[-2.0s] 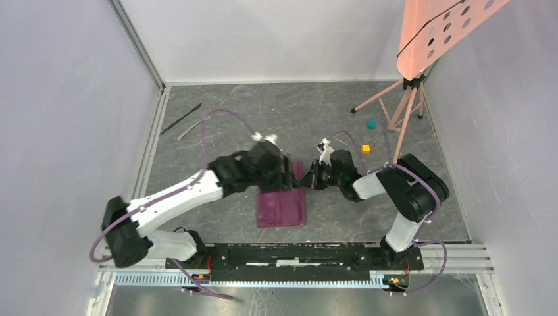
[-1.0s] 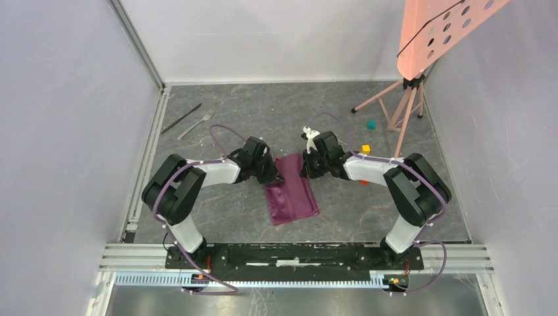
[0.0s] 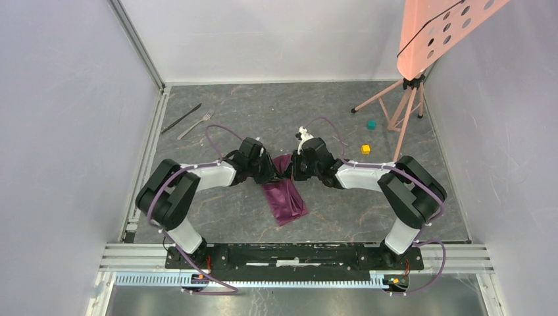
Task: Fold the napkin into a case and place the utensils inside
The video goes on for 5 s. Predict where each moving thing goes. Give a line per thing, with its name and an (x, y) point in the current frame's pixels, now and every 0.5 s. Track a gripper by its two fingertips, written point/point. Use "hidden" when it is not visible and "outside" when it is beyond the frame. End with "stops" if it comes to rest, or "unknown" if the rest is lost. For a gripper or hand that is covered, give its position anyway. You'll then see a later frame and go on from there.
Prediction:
robot's left gripper: (280, 180)/(284, 178) (259, 187)/(270, 181) (268, 187)/(270, 185) (269, 187)/(270, 186) (267, 189)/(269, 188) (258, 202)/(273, 196) (270, 199)/(276, 196) stops
robot's right gripper: (283, 175)/(283, 175) (284, 177)/(284, 177) (278, 179)/(278, 179) (274, 184)/(274, 184) (271, 182)/(271, 182) (271, 184)/(271, 184) (271, 184)/(271, 184) (271, 176)/(284, 172) (281, 175)/(294, 173) (281, 172)/(287, 171) (281, 169)/(282, 169)

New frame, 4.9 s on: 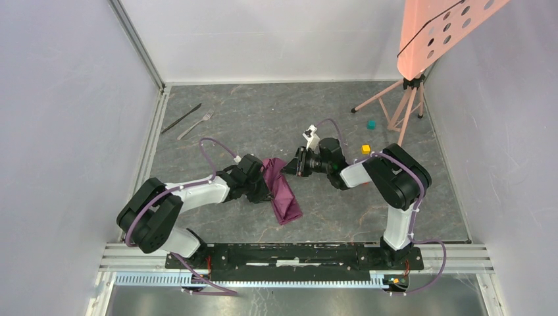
robot's left gripper: (272, 198)/(273, 198) (256, 196)/(270, 191) (262, 166)/(267, 165) (261, 168)/(266, 168) (262, 171)/(265, 171) (263, 170)/(263, 170) (261, 170)/(261, 170) (260, 172)/(260, 172) stops
robot's right gripper: (281, 170)/(283, 170) (280, 167)/(280, 167) (279, 167)/(279, 167) (279, 167)/(279, 167) (279, 168)/(279, 168) (270, 169)/(270, 169) (264, 174)/(264, 174) (268, 174)/(270, 173) (265, 171)/(270, 168) (264, 170)/(264, 170) (259, 172)/(263, 171)

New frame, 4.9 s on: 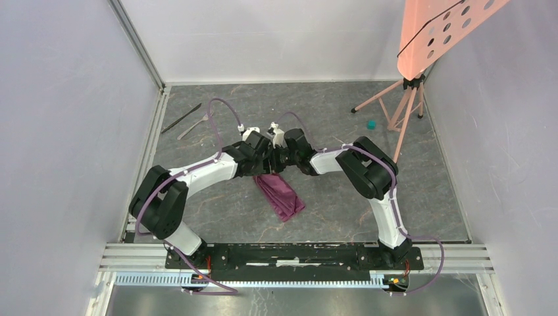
robot's right gripper: (257, 173)/(259, 172) (265, 173)/(269, 172) (261, 171)/(264, 170) (253, 173)/(255, 172) (260, 173)/(265, 171) (259, 169)/(260, 169) (255, 167)/(258, 167) (264, 166)/(264, 166) (255, 168)/(255, 168) (268, 163)/(270, 162) (270, 176)/(272, 175)

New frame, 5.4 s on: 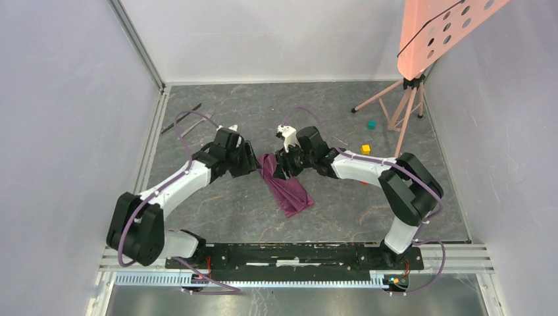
robot's left gripper: (250, 172)/(261, 168) (264, 192)/(269, 188) (270, 189)/(273, 187) (271, 189)/(272, 189) (271, 189)/(271, 189) (271, 190)/(271, 190) (268, 191)/(270, 190) (260, 165)/(260, 165) stops
robot's right gripper: (274, 176)/(281, 169) (279, 187)/(285, 179) (279, 191)/(285, 183) (280, 187)/(280, 187) (277, 187)/(277, 187) (272, 190)/(272, 190) (273, 188)/(273, 188) (272, 188)/(272, 188) (272, 190)/(273, 189) (278, 195)/(280, 193) (282, 202)/(285, 200)

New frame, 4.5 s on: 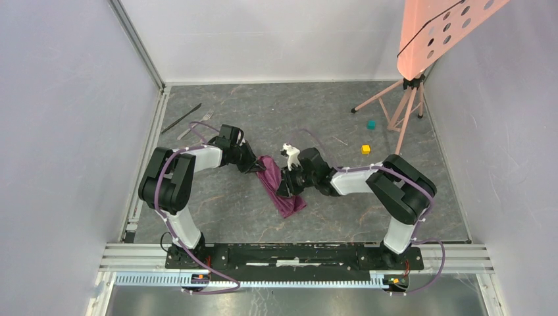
robot's left gripper: (264, 168)/(264, 168) (262, 167)/(262, 167) (251, 157)/(261, 152) (240, 167)/(248, 162) (245, 163)/(247, 161) (249, 163)/(251, 162) (250, 158)/(252, 157) (255, 164)/(256, 164) (244, 157)/(252, 153) (238, 174)/(247, 170) (237, 177)/(246, 172)
robot's right gripper: (277, 193)/(279, 192) (282, 201)/(284, 199) (277, 192)/(284, 183) (272, 178)/(277, 174) (265, 161)/(266, 161) (258, 162)/(258, 162) (260, 161)/(264, 159) (264, 178)/(266, 177) (266, 189)/(277, 177) (271, 198)/(281, 186) (271, 200)/(280, 190)

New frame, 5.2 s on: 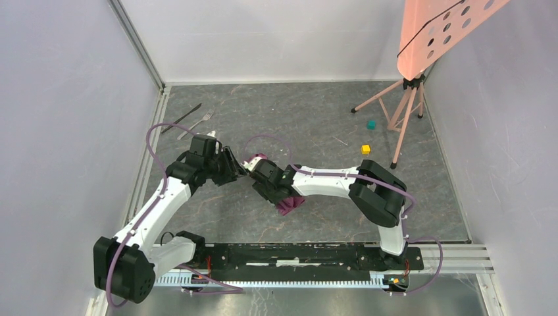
purple cloth napkin: (275, 185) (265, 188) (249, 203) (253, 206) (263, 198) (261, 197) (262, 194) (262, 193) (264, 192) (280, 171) (288, 173)
robot's left gripper: (236, 177)/(245, 173) (233, 178)/(242, 174) (223, 176)/(233, 172) (226, 178)/(236, 173) (241, 179)/(250, 174) (244, 178)/(253, 174) (232, 182)/(248, 173) (230, 204)/(243, 186) (241, 189)/(254, 173) (302, 149)/(319, 142) (275, 154)/(294, 149)
robot's right gripper: (272, 199)/(279, 191) (273, 194)/(273, 194) (248, 208)/(248, 208) (261, 208)/(261, 208) (273, 191)/(279, 185) (281, 219)/(284, 216) (284, 216)/(292, 206) (282, 207)/(293, 194) (285, 210)/(295, 200) (284, 213)/(295, 204) (307, 196)/(322, 188)

